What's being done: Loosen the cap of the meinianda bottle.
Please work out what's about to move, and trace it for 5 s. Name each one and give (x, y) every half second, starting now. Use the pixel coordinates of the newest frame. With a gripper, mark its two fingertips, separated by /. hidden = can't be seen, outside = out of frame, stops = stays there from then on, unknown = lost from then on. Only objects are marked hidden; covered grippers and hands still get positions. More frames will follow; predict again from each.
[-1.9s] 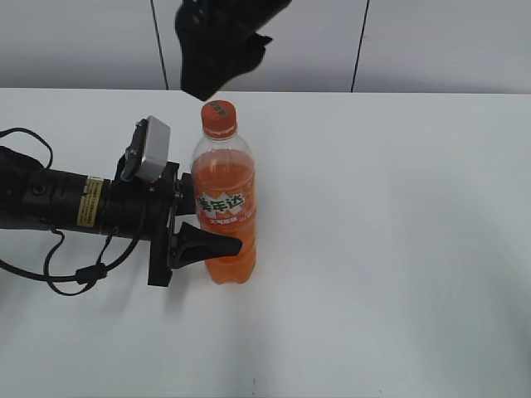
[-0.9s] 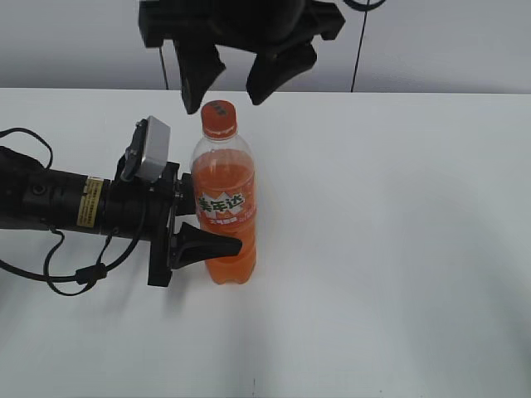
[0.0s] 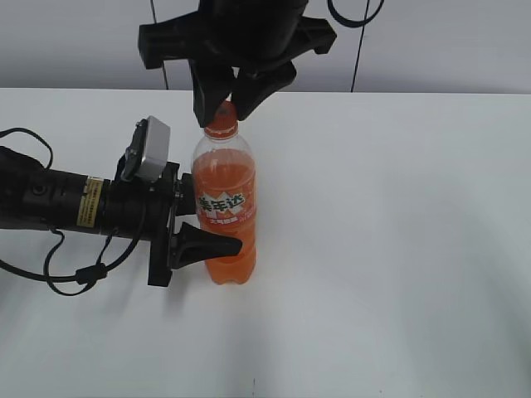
robot's right gripper: (208, 119)/(235, 114) (213, 124)/(230, 108) (229, 124)/(220, 100) (230, 120)/(220, 98) (229, 120)/(219, 98) (233, 130)/(216, 89) (215, 81)/(226, 39) (190, 50)/(243, 48) (200, 105)/(251, 101) (198, 124)/(247, 119) (194, 119)/(243, 114)

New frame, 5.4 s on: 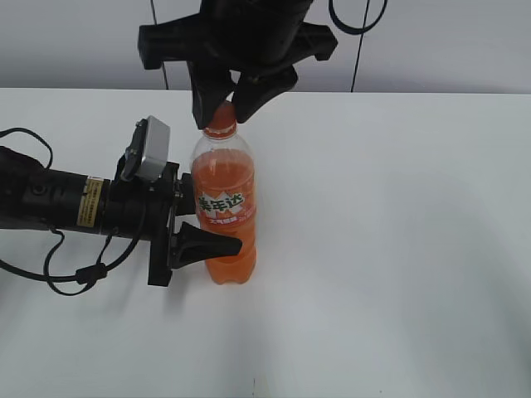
orange bottle cap: (219, 115) (218, 116) (221, 113) (225, 107) (246, 71) (269, 30) (301, 26) (354, 100) (407, 175) (443, 233) (437, 252)
robot's right gripper: (204, 121)/(234, 117) (212, 129)/(229, 113) (234, 127)/(228, 102) (235, 123)/(230, 98) (225, 83)/(228, 58) (229, 50)/(249, 33) outside (467, 59)/(490, 53) (444, 181)/(467, 179) (433, 243)/(455, 240) (434, 264)/(454, 259)

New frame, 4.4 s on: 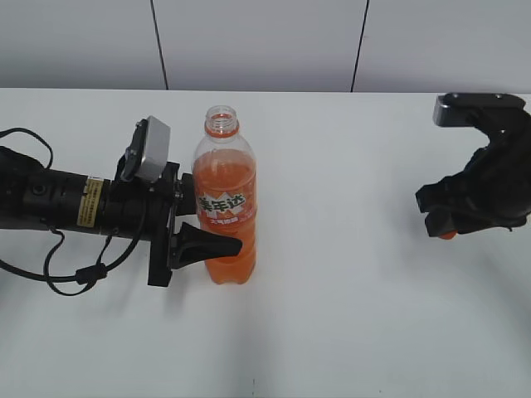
orange bottle cap: (445, 228) (438, 246) (433, 254) (429, 254) (429, 255) (427, 260) stops
robot's right gripper: (433, 232)/(455, 230) (438, 255)/(459, 250) (430, 265)/(450, 259) (424, 255)/(443, 249) (423, 255)/(443, 248) (422, 265)/(442, 258) (414, 269)/(449, 256) (421, 230)/(460, 219) (438, 136)/(482, 125) (470, 53)/(519, 45) (489, 26)/outside

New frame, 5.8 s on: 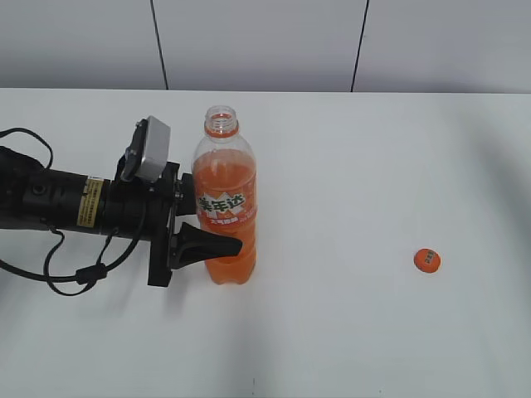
robot's left gripper: (239, 216)/(240, 244) (239, 216)/(240, 244) (239, 216)/(240, 244) (239, 216)/(240, 244) (239, 216)/(240, 245) (239, 216)/(240, 244) (240, 217)/(241, 245) (223, 212)/(219, 252) (128, 114)/(141, 144) outside/(8, 38) outside

